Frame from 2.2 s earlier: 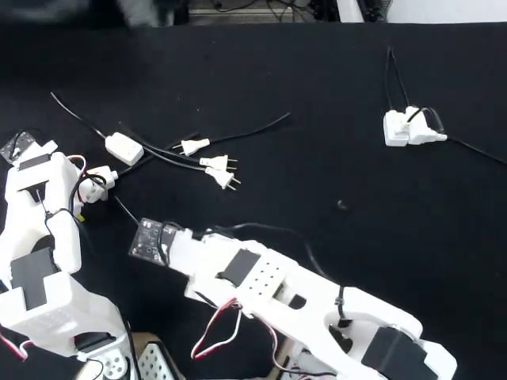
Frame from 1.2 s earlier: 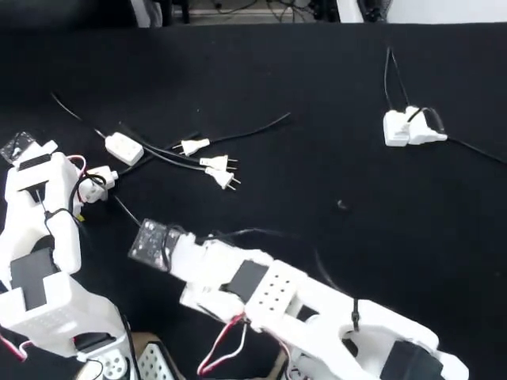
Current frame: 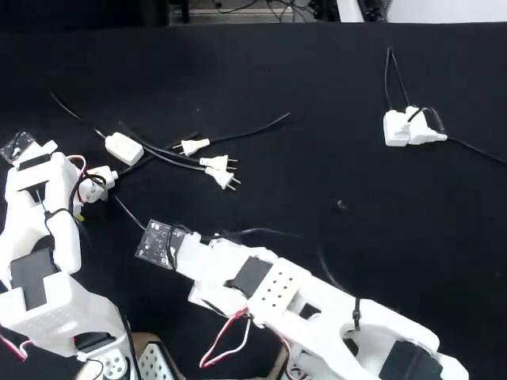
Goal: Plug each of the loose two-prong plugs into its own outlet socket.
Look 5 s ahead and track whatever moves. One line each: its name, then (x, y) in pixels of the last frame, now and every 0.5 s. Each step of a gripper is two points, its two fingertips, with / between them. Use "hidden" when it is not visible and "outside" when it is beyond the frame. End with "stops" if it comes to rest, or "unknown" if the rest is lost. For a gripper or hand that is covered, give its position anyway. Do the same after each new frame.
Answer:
left gripper: (82, 219)/(92, 201) (82, 219)/(92, 201) (82, 219)/(92, 201) (82, 220)/(93, 199) (93, 213)/(115, 187) (112, 217)/(148, 192) (116, 241)/(151, 230) (116, 229)/(151, 210) (123, 239)/(158, 231) (123, 237)/(156, 226) (119, 227)/(153, 212)
right gripper: (198, 274)/(215, 250) (201, 270)/(215, 246) (203, 266)/(217, 241) (206, 260)/(223, 234) (234, 230)/(257, 209) (265, 206)/(295, 192) stops

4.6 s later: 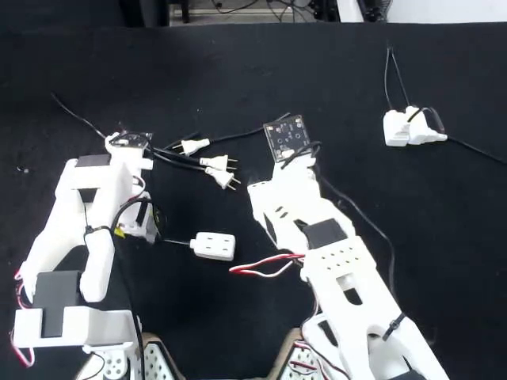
white two-prong plug with black cord: (221, 177) (221, 177) (221, 177) (221, 177) (221, 177) (221, 177) (221, 177) (221, 177) (229, 180) (251, 187) (272, 195)
left gripper: (123, 236)/(155, 223) (118, 225)/(153, 210) (118, 234)/(154, 224) (115, 236)/(152, 227) (112, 220)/(143, 201) (105, 214)/(135, 192) stops
right gripper: (265, 206)/(295, 192) (265, 206)/(295, 192) (265, 206)/(295, 192) (265, 206)/(295, 192) (263, 206)/(293, 191) (253, 203)/(281, 189) (239, 198)/(262, 182) (224, 194)/(243, 175) (224, 193)/(239, 174) (246, 197)/(258, 181) (268, 202)/(277, 188)

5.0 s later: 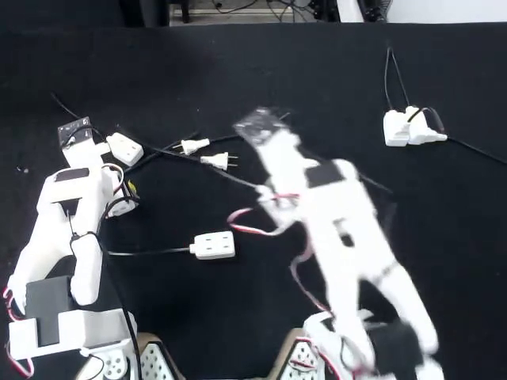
white two-prong plug with black cord: (272, 195) (322, 238) (322, 241) (319, 241) hidden hidden hidden hidden hidden hidden hidden
right gripper: (268, 202)/(277, 188) (318, 247)/(330, 232) (347, 243)/(368, 221) (324, 257)/(340, 233) (284, 269)/(293, 245) (285, 272)/(294, 255) (284, 271)/(293, 254) (290, 271)/(299, 254) (273, 277)/(281, 260) (266, 278)/(268, 262) (263, 278)/(259, 263)

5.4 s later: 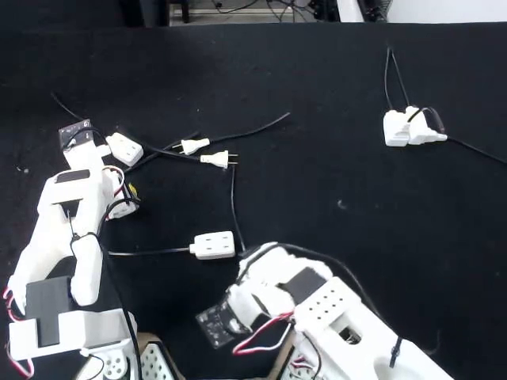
right gripper: (261, 277)/(252, 264) (264, 277)/(257, 262) (267, 277)/(262, 260) (288, 263)/(293, 245) (286, 259)/(296, 240) (290, 262)/(296, 239) (296, 266)/(295, 238) (300, 269)/(294, 241) (304, 271)/(292, 246) (307, 273)/(291, 251) (308, 278)/(290, 257)

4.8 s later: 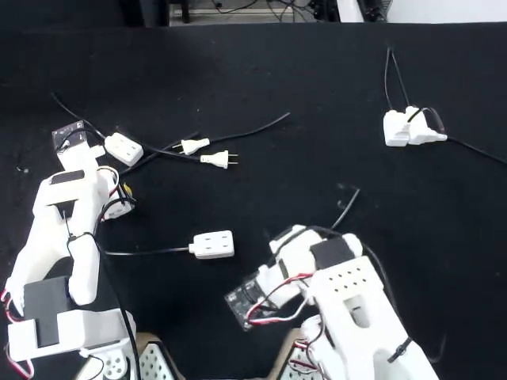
white two-prong plug with black cord: hidden (295, 277) (293, 284) (292, 288) hidden hidden hidden hidden hidden hidden hidden
left gripper: (101, 215)/(131, 192) (101, 215)/(131, 192) (101, 215)/(131, 192) (101, 215)/(131, 192) (101, 215)/(131, 192) (101, 215)/(131, 192) (101, 215)/(131, 192) (101, 215)/(131, 192) (100, 211)/(129, 190) (95, 201)/(125, 187) (96, 190)/(127, 184)
right gripper: (307, 277)/(290, 256) (309, 280)/(290, 259) (308, 280)/(291, 257) (300, 268)/(296, 243) (292, 273)/(295, 249) (286, 293)/(287, 272) (277, 276)/(280, 258) (269, 261)/(276, 245) (256, 259)/(264, 243) (228, 248)/(237, 232) (204, 236)/(213, 220)

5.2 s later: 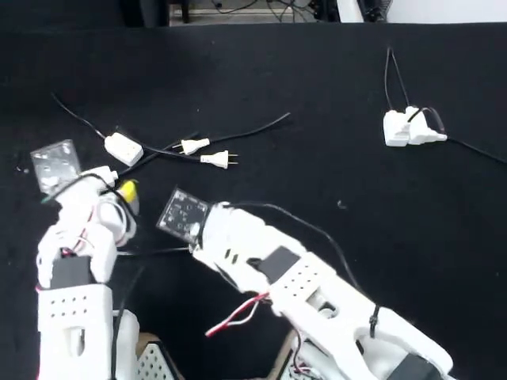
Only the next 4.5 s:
left gripper: (100, 184)/(132, 182) (135, 187)/(170, 192) (143, 201)/(177, 223) (143, 201)/(177, 225) (147, 198)/(176, 228) (155, 201)/(184, 226) (143, 188)/(176, 198) (143, 190)/(175, 199) (139, 191)/(174, 200) (149, 190)/(182, 200)

